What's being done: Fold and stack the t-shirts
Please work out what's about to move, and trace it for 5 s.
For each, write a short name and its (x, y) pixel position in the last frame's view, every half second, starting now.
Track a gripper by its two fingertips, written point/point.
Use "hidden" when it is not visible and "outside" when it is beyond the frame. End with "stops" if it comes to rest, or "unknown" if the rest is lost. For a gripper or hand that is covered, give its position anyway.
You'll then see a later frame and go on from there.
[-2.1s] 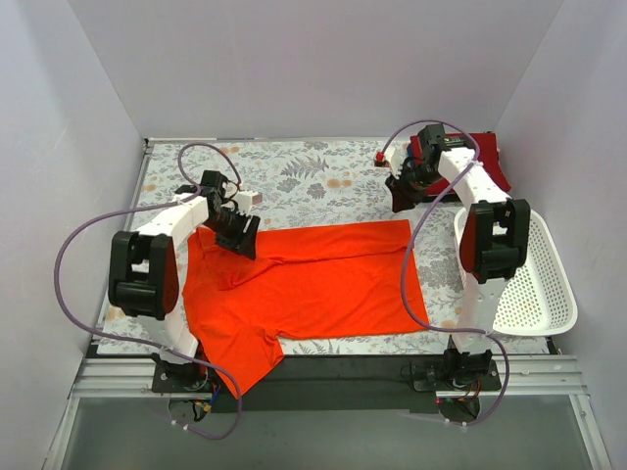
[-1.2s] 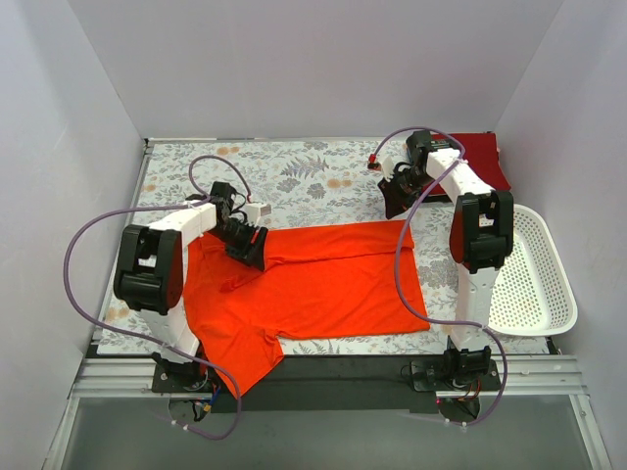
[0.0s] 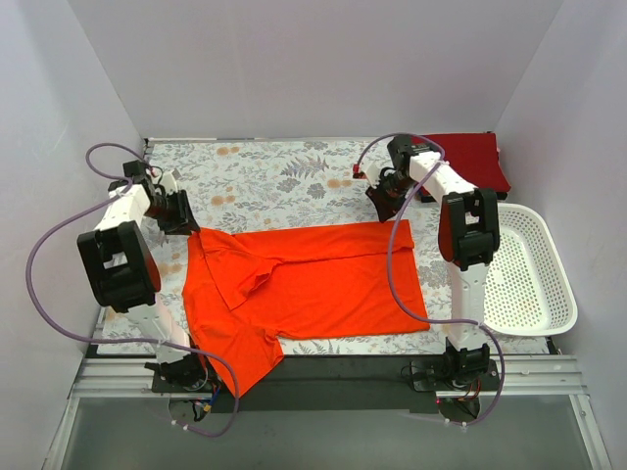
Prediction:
orange t-shirt: (292, 290) (292, 290) (292, 290) (292, 290) (292, 290) (292, 289) (292, 289) (292, 289) (291, 280) (289, 270) (289, 270)
robot's left gripper: (192, 233)/(201, 230) (191, 231)/(201, 225) (200, 232)/(210, 226) (200, 233)/(202, 232) (192, 238)/(194, 238) (192, 241)/(194, 240) (180, 218)/(188, 216) (205, 234)/(209, 233) (206, 228)/(210, 226) (204, 214)/(213, 211) (224, 259)/(232, 258)
robot's right gripper: (381, 221)/(383, 219) (387, 223)/(390, 218) (392, 224)/(395, 219) (396, 222)/(396, 222) (398, 221)/(398, 221) (398, 218)/(398, 218) (396, 205)/(398, 201) (388, 214)/(388, 214) (388, 214)/(388, 214) (359, 195)/(363, 188) (354, 220)/(356, 217)

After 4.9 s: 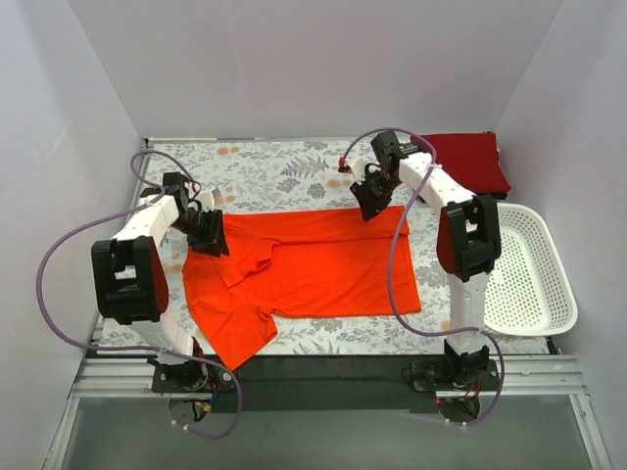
orange t-shirt: (289, 270) (286, 264) (287, 239) (287, 238) (287, 238) (287, 238) (288, 238) (290, 237) (290, 237) stops
robot's left gripper: (220, 255)/(229, 253) (219, 237)/(227, 235) (222, 206)/(236, 203) (212, 226)/(224, 230) (214, 244)/(224, 249) (212, 248)/(222, 254) (208, 254)/(214, 266) (210, 270)/(213, 281) (212, 279)/(212, 281) (207, 278)/(208, 279) (207, 252)/(208, 254)
robot's right gripper: (364, 220)/(366, 218) (382, 216)/(384, 214) (382, 200)/(390, 190) (382, 241)/(387, 230) (395, 283)/(398, 274) (398, 286)/(399, 280) (403, 278)/(403, 278) (403, 278)/(403, 278) (403, 278)/(403, 278) (408, 271)/(408, 271) (413, 257)/(413, 257)

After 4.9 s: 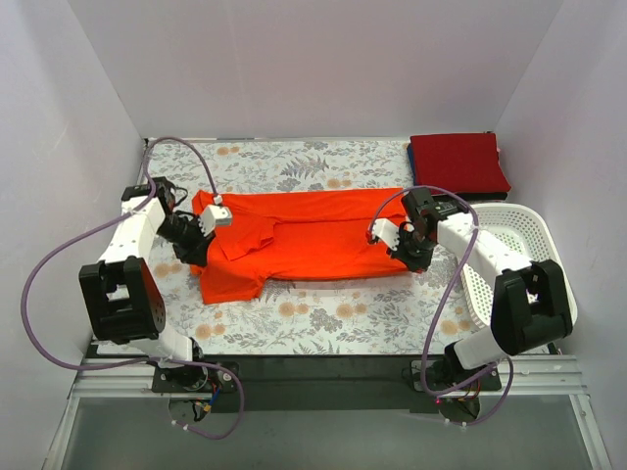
orange t-shirt: (295, 239) (296, 227) (297, 225) (299, 224) (300, 223) (300, 223) (300, 223) (300, 223) (300, 223) (302, 223) (306, 225)
robot's left gripper: (206, 265)/(206, 266) (209, 233)/(209, 234) (217, 224)/(218, 225) (220, 216)/(221, 217) (224, 218)/(224, 219) (212, 212)/(217, 218) (203, 244)/(212, 247) (198, 244)/(209, 247) (192, 245)/(202, 248) (194, 249)/(200, 251) (194, 247)/(195, 248)
robot's right gripper: (412, 270)/(412, 270) (408, 240)/(408, 240) (407, 231)/(407, 231) (409, 234)/(409, 234) (407, 229)/(407, 229) (417, 224)/(424, 215) (414, 242)/(421, 238) (410, 250)/(418, 246) (410, 254)/(411, 254) (411, 255)/(411, 255) (418, 255)/(418, 255)

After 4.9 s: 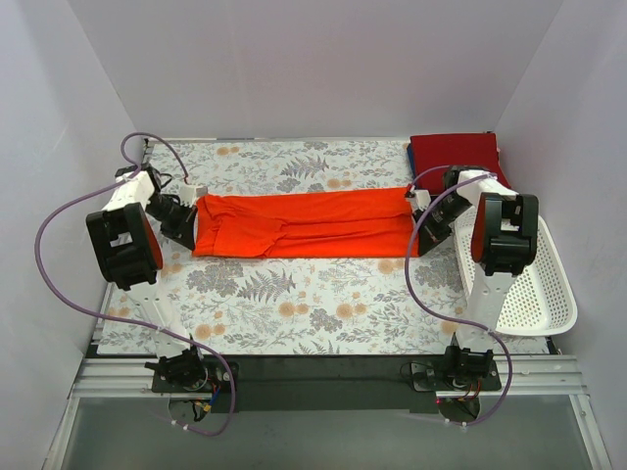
robot's left gripper: (194, 249)/(195, 249) (195, 265)/(196, 266) (192, 257)/(198, 259) (208, 258)/(217, 261) (218, 264)/(228, 265) (224, 256)/(227, 256) (229, 237)/(229, 237) (237, 207)/(238, 207) (240, 198)/(240, 198) (237, 200)/(243, 197) (231, 202)/(237, 198)
robot's right gripper: (420, 255)/(420, 255) (424, 264)/(424, 264) (424, 263)/(427, 262) (405, 249)/(411, 244) (400, 252)/(406, 247) (400, 252)/(406, 247) (399, 241)/(404, 236) (383, 226)/(388, 219) (384, 227)/(389, 220) (359, 211)/(363, 202) (276, 230)/(276, 212)

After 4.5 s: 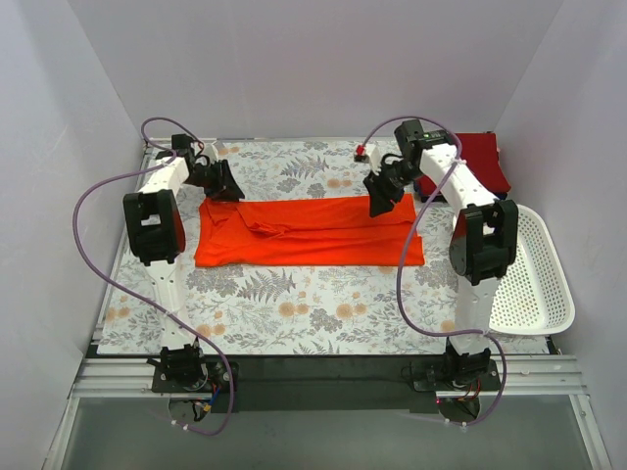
robot's right gripper: (369, 216)/(374, 208) (283, 226)/(283, 210) (264, 228)/(264, 209) (262, 236)/(262, 217) (265, 244)/(264, 225) (264, 225)/(265, 223) (275, 225)/(275, 225) (286, 217)/(286, 217) (287, 217)/(291, 209) (288, 214)/(291, 210) (290, 212)/(292, 209)

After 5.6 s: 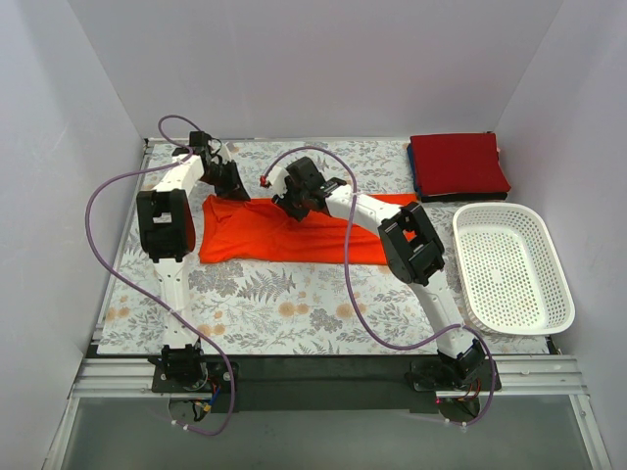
orange t-shirt: (311, 229) (311, 229) (311, 229) (311, 229) (311, 229) (311, 229) (309, 230) (295, 240) (285, 246) (285, 248) (296, 254)
robot's left gripper: (250, 200)/(251, 199) (249, 204)/(250, 203) (248, 228)/(250, 226) (245, 198)/(249, 196) (267, 221)/(268, 220) (258, 212)/(261, 211) (243, 237)/(245, 237) (246, 196)/(247, 196) (241, 166)/(250, 167) (248, 196)/(251, 196) (275, 199)/(278, 199)
robot's right gripper: (290, 214)/(294, 206) (290, 209)/(296, 198) (290, 213)/(296, 201) (309, 195)/(315, 184) (351, 200)/(357, 193) (374, 207)/(379, 201) (379, 217)/(382, 212) (370, 277)/(372, 272) (344, 265)/(345, 260) (328, 281)/(328, 279) (335, 311)/(336, 308)

